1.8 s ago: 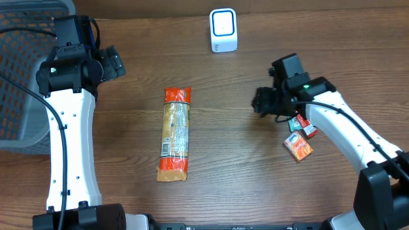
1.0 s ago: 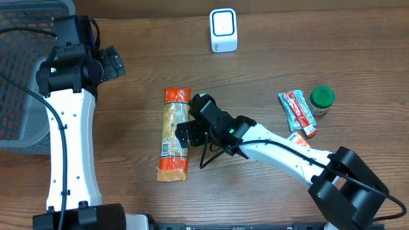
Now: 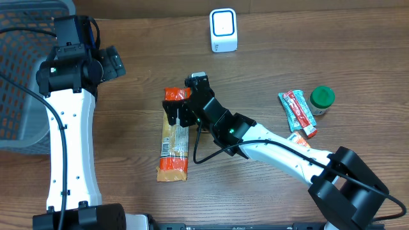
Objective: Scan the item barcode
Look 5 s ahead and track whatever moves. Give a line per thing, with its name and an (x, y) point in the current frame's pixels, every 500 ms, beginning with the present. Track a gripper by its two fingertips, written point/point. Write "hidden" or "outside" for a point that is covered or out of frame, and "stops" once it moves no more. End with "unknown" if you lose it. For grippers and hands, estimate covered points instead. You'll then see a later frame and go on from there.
spaghetti packet with orange ends: (175, 134) (175, 134) (175, 134) (175, 134) (175, 134) (175, 134) (175, 134) (176, 134) (180, 136) (198, 133) (217, 130)
right gripper: (170, 124)/(164, 103) (171, 126)/(167, 105) (171, 126)/(167, 105) (170, 125)/(166, 105) (169, 120)/(170, 100) (166, 125)/(175, 108) (160, 137)/(188, 128) (162, 137)/(190, 129) (170, 141)/(193, 134) (187, 126)/(212, 126) (204, 112)/(231, 118)

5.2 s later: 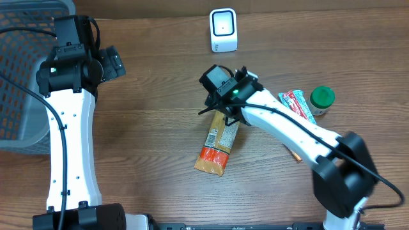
spaghetti packet with orange ends: (224, 128) (224, 128) (224, 128) (224, 128) (224, 128) (224, 128) (228, 131) (234, 134) stops
right gripper: (210, 106)/(239, 115) (204, 100)/(235, 109) (204, 100)/(235, 109) (199, 110)/(229, 118) (193, 121)/(222, 127) (193, 148)/(223, 154) (210, 160)/(239, 162) (227, 153)/(259, 150) (217, 131)/(246, 121) (217, 131)/(245, 121) (224, 135)/(243, 128)

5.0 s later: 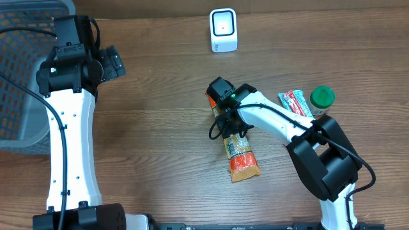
right gripper: (224, 135)/(243, 128) (225, 137)/(242, 128) (225, 139)/(242, 129) (225, 137)/(241, 128) (225, 139)/(243, 129) (226, 140)/(243, 130) (225, 137)/(241, 127) (225, 137)/(240, 126) (225, 141)/(240, 128) (225, 145)/(240, 131) (226, 147)/(239, 133)

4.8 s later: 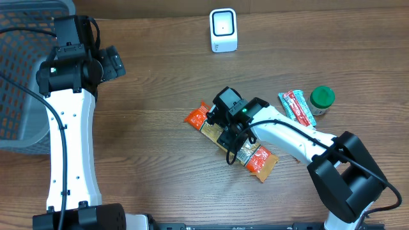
spaghetti packet with orange ends: (231, 141) (231, 141) (231, 139) (223, 111) (215, 70) (208, 45) (206, 29) (204, 13) (204, 2) (206, 11) (209, 16)
right gripper: (224, 148)/(240, 132) (228, 146)/(238, 134) (227, 144)/(238, 131) (220, 118)/(231, 104) (214, 82)/(226, 65) (205, 55)/(211, 38) (205, 38)/(209, 24) (204, 20)/(208, 10) (204, 10)/(207, 2) (206, 18)/(210, 9) (207, 23)/(212, 14)

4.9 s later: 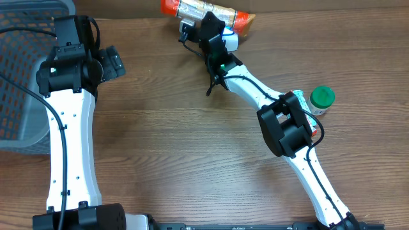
spaghetti packet with orange ends: (208, 13) (214, 27) (236, 59) (260, 100) (266, 110) stops
right gripper: (206, 20)/(210, 11) (210, 34)/(218, 23) (228, 65)/(242, 56) (251, 101)/(269, 98) (254, 104)/(280, 102) (271, 93)/(273, 70) (270, 91)/(272, 68) (270, 90)/(272, 66) (291, 88)/(297, 60) (335, 122)/(340, 81) (356, 145)/(367, 107)

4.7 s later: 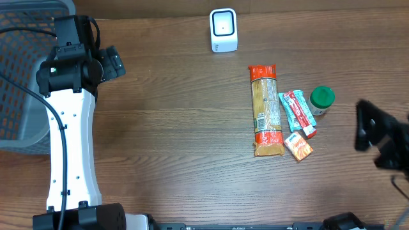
left gripper: (114, 48)/(124, 72) (114, 48)/(124, 72) (114, 48)/(124, 72) (114, 48)/(124, 72) (114, 48)/(124, 72) (114, 48)/(124, 72) (114, 48)/(124, 72) (114, 48)/(124, 72) (114, 48)/(124, 72) (110, 48)/(121, 74) (98, 50)/(112, 79)
right gripper: (358, 149)/(360, 101) (354, 142)/(372, 112) (351, 134)/(385, 123) (325, 128)/(363, 118) (313, 128)/(348, 125) (308, 129)/(344, 127) stops

